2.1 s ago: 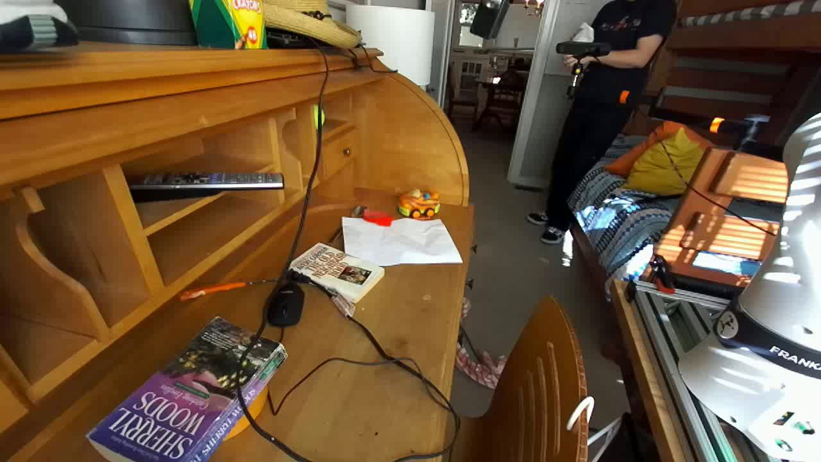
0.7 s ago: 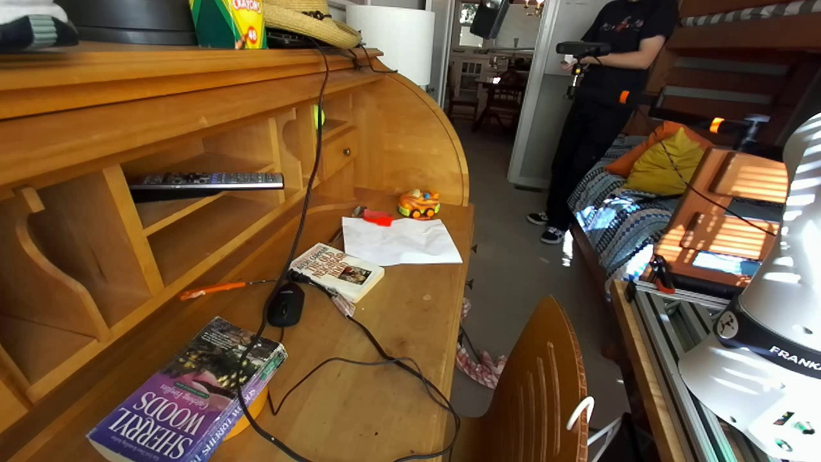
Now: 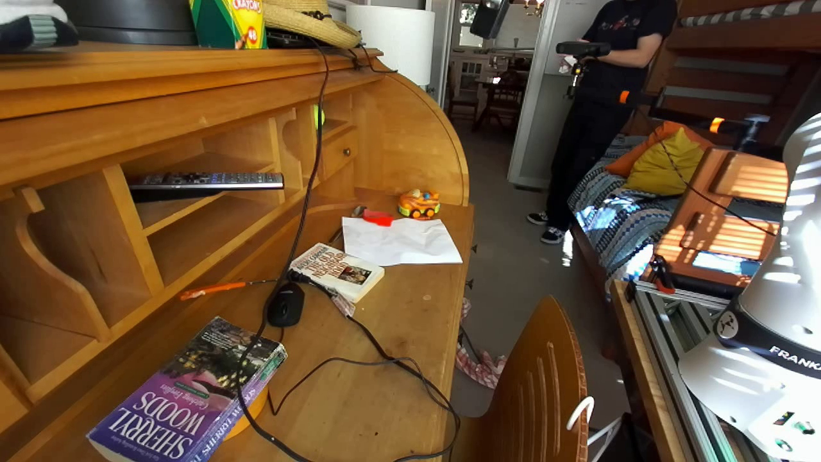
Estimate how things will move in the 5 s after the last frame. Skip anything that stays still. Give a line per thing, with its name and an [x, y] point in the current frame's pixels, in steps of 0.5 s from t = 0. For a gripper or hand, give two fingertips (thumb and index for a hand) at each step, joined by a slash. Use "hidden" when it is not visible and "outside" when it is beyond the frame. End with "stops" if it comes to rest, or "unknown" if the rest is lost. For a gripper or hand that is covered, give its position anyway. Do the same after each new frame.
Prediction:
human hand on the left: [575, 55]/[567, 59] [565, 56]/[555, 60] [580, 71]/[573, 76] [577, 57]/[570, 58] [568, 37]/[562, 32] [555, 46]/[549, 48] [567, 71]/[564, 82] [570, 71]/[568, 83] [568, 65]/[566, 76] [564, 57]/[559, 63] [572, 43]/[565, 46]
human hand on the right: [573, 54]/[564, 58] [563, 57]/[553, 63] [582, 72]/[576, 81] [578, 66]/[571, 73] [568, 56]/[559, 60] [566, 56]/[557, 60] [567, 59]/[558, 63] [572, 59]/[564, 65] [571, 58]/[563, 64] [569, 56]/[560, 60] [574, 49]/[566, 48]
gripper: [487, 35]/[480, 37] [487, 35]/[480, 37] outside outside outside outside outside outside outside outside outside

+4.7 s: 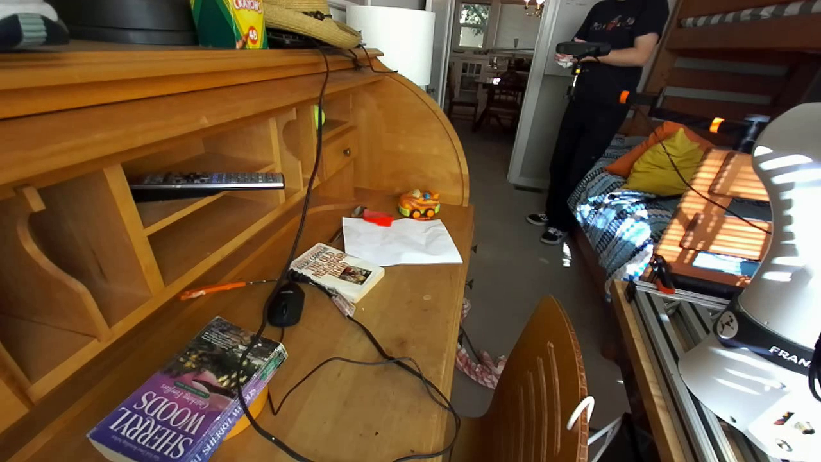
human hand on the left: [564, 55]/[558, 60] [577, 36]/[569, 36] [568, 55]/[562, 59] [568, 46]/[561, 49] [563, 52]/[554, 59] [563, 66]/[558, 77] [561, 67]/[558, 76] [553, 60]/[545, 62] [552, 54]/[543, 55] [555, 48]/[547, 51] [556, 45]/[549, 50]
human hand on the right: [568, 54]/[559, 58] [578, 46]/[570, 42] [575, 55]/[564, 59] [575, 53]/[565, 57] [568, 57]/[558, 62] [565, 60]/[556, 66] [571, 52]/[561, 57] [579, 39]/[566, 42] [576, 40]/[564, 42] [569, 47]/[558, 50] [562, 54]/[552, 57]

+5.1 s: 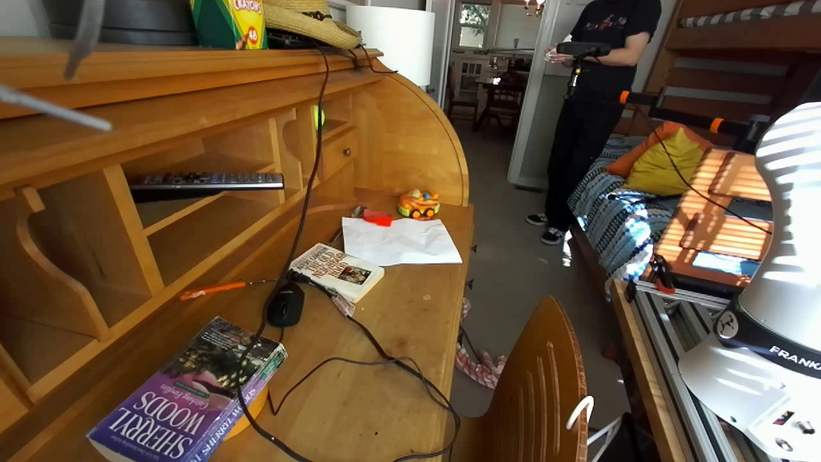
blue and silver sneaker: hidden hidden [128, 13] [456, 82] [564, 113] [549, 152] [484, 209] [467, 231] [468, 241] stops
blue and silver sneaker: hidden hidden hidden hidden hidden [536, 125] [495, 167] [477, 188] [474, 199] [473, 205] [471, 211]
human hand on the left: [555, 51]/[548, 55] [552, 52]/[543, 57] [549, 54]/[539, 58] outside outside outside [573, 36]/[564, 37] outside outside outside outside
human hand on the right: [561, 54]/[550, 58] [565, 53]/[555, 54] [567, 55]/[558, 59] outside outside outside [579, 46]/[570, 44] outside outside outside outside
gripper: outside outside outside outside outside/[587, 9] [552, 83]/[546, 98] [502, 166]/[498, 177] [497, 191]/[495, 201] [495, 205]/[493, 214] [488, 213]/[486, 220] [494, 214]/[492, 221]

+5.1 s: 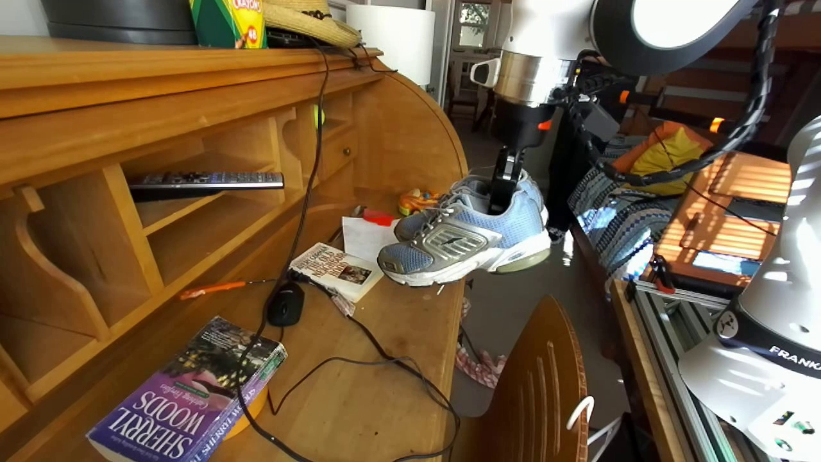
blue and silver sneaker: [467, 241] [463, 220] [459, 205] [442, 205] [425, 204] [402, 212] [391, 230] [388, 243] stops
blue and silver sneaker: [471, 213] [468, 204] [462, 196] [448, 194] [435, 192] [414, 196] [402, 210] [399, 222] stops
human hand on the left: outside outside outside outside outside [567, 58]/[561, 63] [571, 65]/[567, 72] [568, 71]/[564, 79] [568, 75]/[563, 83] [570, 78]/[564, 86] outside
human hand on the right: outside outside outside outside [586, 56]/[579, 60] [577, 57]/[568, 62] [578, 64]/[571, 70] [605, 90]/[597, 98] [615, 103]/[606, 112] [612, 103]/[603, 112] outside
gripper: [494, 215]/[493, 222] [490, 206]/[489, 210] [487, 200]/[486, 202] [482, 201]/[481, 203] [456, 195]/[454, 198] [430, 201]/[427, 205] [414, 216]/[412, 220] [416, 232]/[414, 238] [427, 227]/[419, 244] [452, 205]/[440, 220] [465, 187]/[460, 188]

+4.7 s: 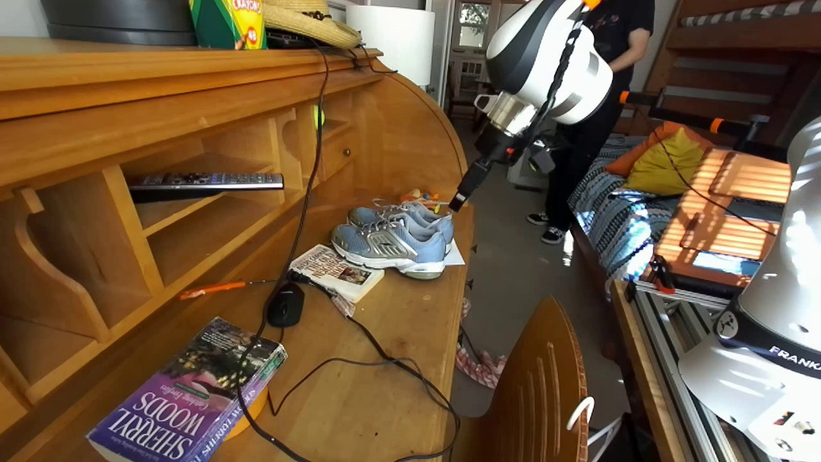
gripper: [461, 198]/[453, 210] [461, 177]/[453, 169] [462, 172]/[452, 162] [460, 175]/[451, 165] [450, 227]/[452, 221] [440, 260]/[445, 260] [437, 260]/[442, 261] [396, 246]/[399, 248] [324, 252]/[319, 265] [301, 266]/[292, 282] [276, 267]/[264, 285]

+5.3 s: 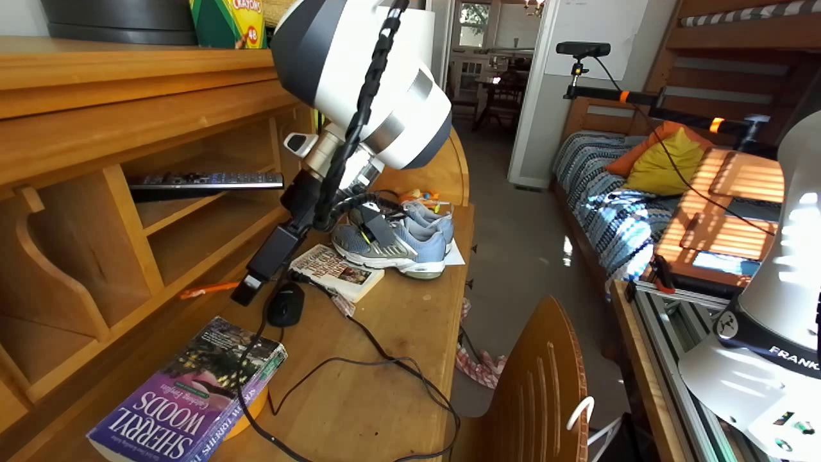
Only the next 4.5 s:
purple paperback book: [190, 398] [190, 398] [190, 398] [190, 398] [187, 400] [187, 400] [187, 400] [187, 401] [184, 401] [215, 365]
black cable: [331, 336] [332, 336] [333, 336] [339, 334] [343, 332] [343, 332] [345, 332] [345, 332] [344, 333] [352, 329]
gripper: [262, 280]/[244, 301] [248, 311]/[226, 339] [255, 324]/[232, 352] [261, 336]/[240, 356] [253, 346]/[233, 355] [257, 348]/[232, 351] [273, 349]/[244, 353] [269, 353]/[244, 361] [255, 353]/[242, 357] [277, 321]/[265, 322]

